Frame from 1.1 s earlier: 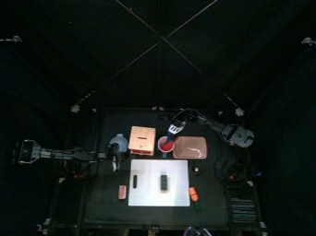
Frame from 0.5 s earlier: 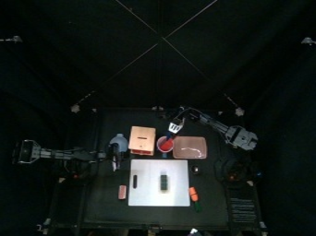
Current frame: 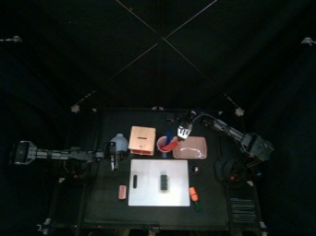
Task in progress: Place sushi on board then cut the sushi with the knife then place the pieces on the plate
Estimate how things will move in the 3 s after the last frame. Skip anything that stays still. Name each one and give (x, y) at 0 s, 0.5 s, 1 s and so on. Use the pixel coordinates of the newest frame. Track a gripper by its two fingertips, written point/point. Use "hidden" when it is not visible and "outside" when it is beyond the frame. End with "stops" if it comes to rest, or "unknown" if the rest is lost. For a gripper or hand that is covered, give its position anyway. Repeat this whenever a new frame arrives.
red knife: (172, 144) (170, 147) (170, 160) (167, 165) (166, 167) (165, 168) (165, 170)
left gripper: (129, 155)/(129, 153) (130, 155)/(130, 152) (134, 156)/(133, 153) (137, 162)/(136, 154) (146, 171)/(146, 158) (152, 173)/(153, 161) (154, 173)/(156, 163)
right gripper: (178, 141)/(176, 139) (177, 147)/(176, 145) (179, 160)/(179, 158) (175, 166)/(175, 164) (174, 167)/(174, 165) (173, 169)/(173, 167) (172, 170)/(172, 168)

